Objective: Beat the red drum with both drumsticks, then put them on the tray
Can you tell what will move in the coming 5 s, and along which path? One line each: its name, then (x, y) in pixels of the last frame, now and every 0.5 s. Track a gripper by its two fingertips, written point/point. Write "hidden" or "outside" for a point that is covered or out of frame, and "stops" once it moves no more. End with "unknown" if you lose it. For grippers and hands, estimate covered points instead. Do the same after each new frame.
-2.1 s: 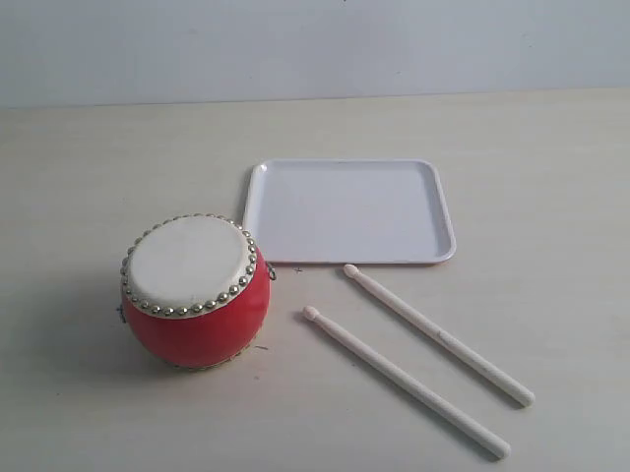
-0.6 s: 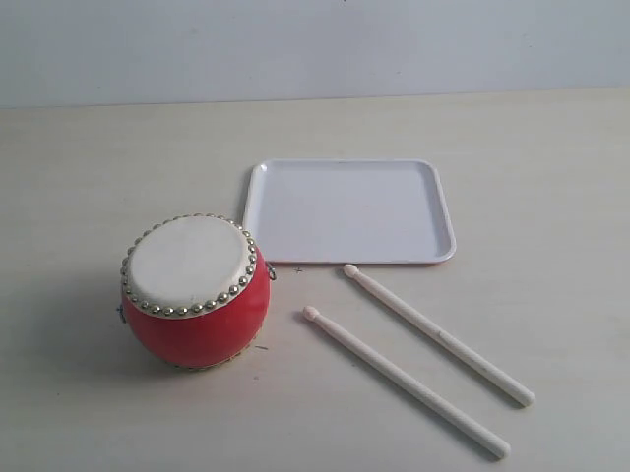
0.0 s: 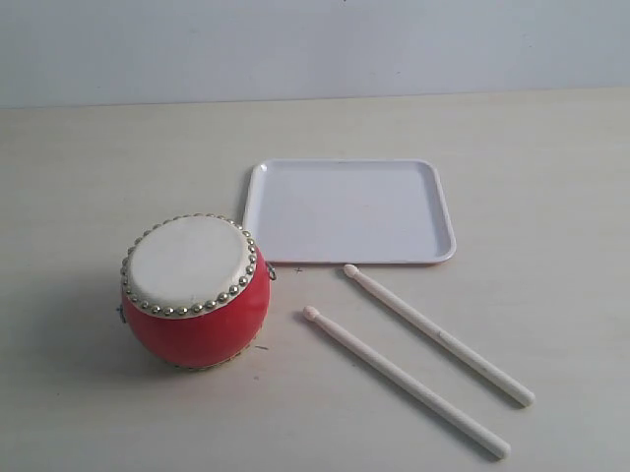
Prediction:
robot's right gripper: outside outside (476, 108)/(477, 108) (388, 216)/(388, 215) (355, 276)/(356, 276) (375, 310)/(398, 291) (409, 364)/(417, 357) (413, 372)/(417, 369) (420, 398)/(437, 384) (427, 413)/(445, 401) (421, 418)/(435, 417)

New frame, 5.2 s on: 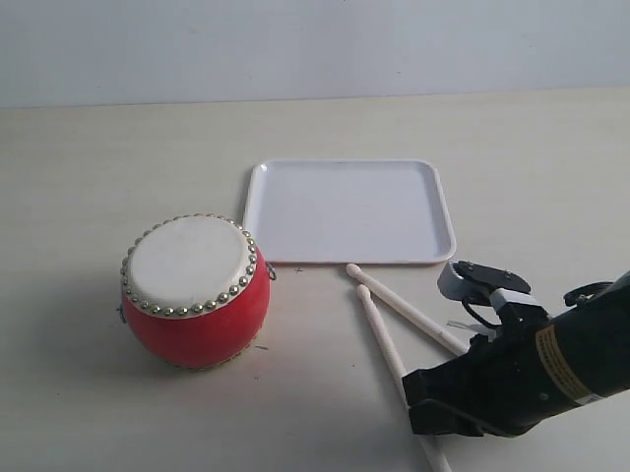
white drumstick: (442, 335) (442, 335) (442, 335) (442, 335) (442, 335) (442, 335) (443, 333) (446, 328) (441, 325) (430, 323) (419, 273)
white drumstick: (404, 383) (390, 386) (384, 388) (403, 384) stops
white rectangular tray: (348, 211) (348, 211) (348, 211) (348, 211) (348, 211) (348, 211) (348, 211) (348, 211) (355, 180) stops
robot's right gripper: (413, 424)/(426, 424) (395, 419)/(415, 419) (376, 379)/(398, 377) (378, 300)/(410, 280) (439, 359)/(472, 337) (460, 366)/(493, 344) (450, 359)/(483, 337) (457, 363)/(477, 350) (450, 366)/(461, 357) (434, 375)/(445, 366) (416, 275)/(429, 266)

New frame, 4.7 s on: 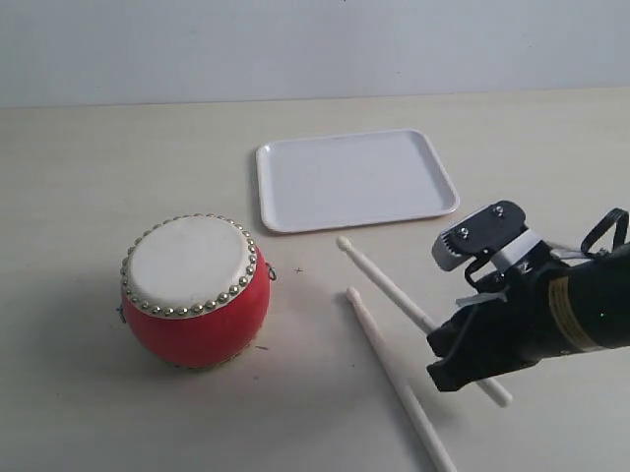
white drumstick: (425, 323) (415, 240) (409, 190) (408, 192) (418, 190) (440, 184) (456, 176) (493, 161) (553, 139) (570, 133) (553, 138)
robot's left gripper: outside outside outside outside outside (174, 239)/(174, 239) (316, 290)/(317, 290) (377, 281)/(379, 281) (374, 335)/(446, 326) (381, 370)/(454, 362) (379, 374)/(440, 364)
robot's right gripper: (432, 356)/(444, 346) (421, 241)/(435, 231) (422, 237)/(435, 227) (422, 238)/(435, 227) (421, 238)/(435, 227) (447, 220)/(461, 211) (456, 214)/(472, 205) (489, 197)/(506, 189) (550, 172)/(570, 165) (567, 166)/(588, 158) (551, 172)/(572, 165)

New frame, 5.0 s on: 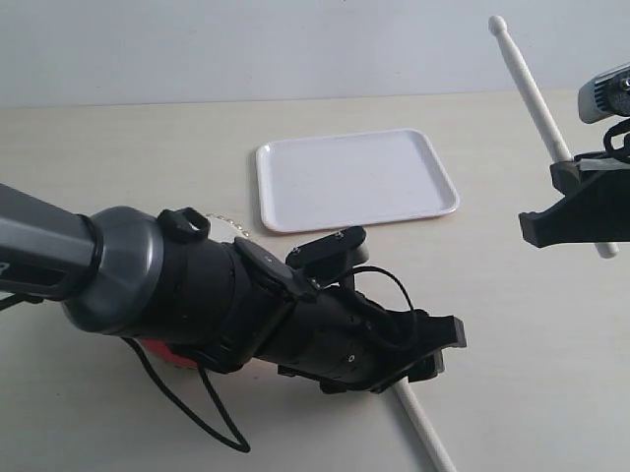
white drumstick: (553, 138) (542, 142) (517, 157) (482, 216) (467, 298) (479, 293) (483, 292) (497, 283) (500, 275) (500, 259) (512, 231)
robot's left gripper: (379, 374)/(440, 364) (382, 379)/(432, 370) (371, 422)/(405, 414) (368, 424)/(401, 419) (371, 424)/(426, 417) (375, 427)/(433, 421) (376, 423)/(435, 423) (388, 403)/(445, 400) (379, 405)/(435, 400) (372, 388)/(427, 377) (371, 411)/(425, 403)
robot's right gripper: (551, 172)/(572, 165) (546, 174)/(566, 167) (526, 182)/(545, 174) (491, 247)/(507, 239) (467, 323)/(481, 315) (476, 319)/(489, 310) (480, 319)/(494, 310) (492, 311)/(506, 303) (500, 306)/(515, 299) (501, 286)/(516, 279) (514, 255)/(531, 248)

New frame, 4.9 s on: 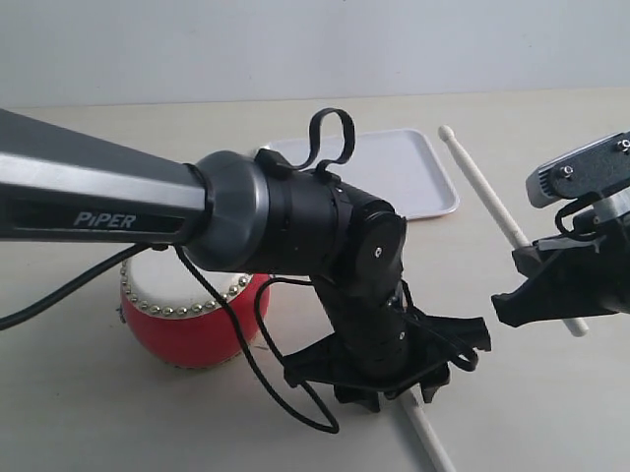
white drumstick: (513, 232) (509, 229) (503, 231) (498, 233) (470, 232) (436, 216) (404, 197) (381, 216) (346, 251) (311, 285) (300, 257)
white drumstick: (401, 384) (355, 385) (352, 333) (348, 281) (303, 172) (237, 97) (152, 110) (99, 171) (70, 224) (41, 277) (22, 256)
robot's left gripper: (378, 405)/(432, 396) (348, 424)/(367, 425) (340, 406)/(360, 412) (341, 291)/(361, 299) (324, 175)/(343, 188) (225, 90)/(243, 110) (137, 101)/(158, 121) (47, 215)/(70, 231) (17, 279)/(39, 295) (4, 315)/(26, 329) outside/(15, 308)
robot's right gripper: (513, 260)/(530, 252) (510, 256)/(526, 249) (506, 257)/(522, 250) (499, 261)/(515, 253) (487, 267)/(502, 259) (425, 237)/(438, 228) (414, 231)/(427, 223) (393, 247)/(405, 237) (366, 274)/(376, 263) (326, 327)/(337, 312) (313, 297)/(327, 285)

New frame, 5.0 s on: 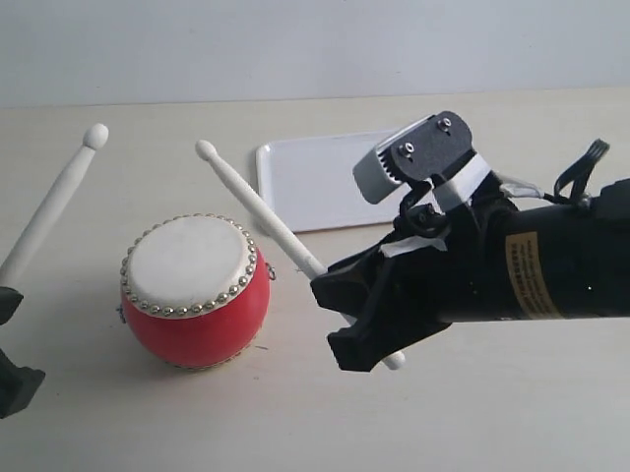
white drumstick: (300, 257) (291, 283) (292, 303) (279, 264) (266, 224) (253, 185) (273, 75) (261, 68) (282, 244) (390, 222) (409, 39)
white drumstick: (22, 256) (16, 266) (15, 292) (22, 288) (29, 284) (35, 279) (51, 273) (60, 269) (58, 269) (54, 270) (79, 255)
robot's left gripper: outside/(15, 308) outside/(7, 318) outside/(1, 347) outside outside outside/(6, 331) (28, 296)/(45, 312) (28, 296)/(45, 313) (27, 295)/(45, 311) (20, 297)/(38, 314) (48, 281)/(65, 297)
robot's right gripper: (313, 297)/(327, 285) (303, 320)/(316, 308) (304, 339)/(317, 327) (271, 319)/(285, 306) (279, 250)/(292, 238) (274, 231)/(285, 220) (254, 84)/(268, 74) outside (294, 277)/(305, 267) (387, 263)/(399, 253) (401, 67)/(418, 56)

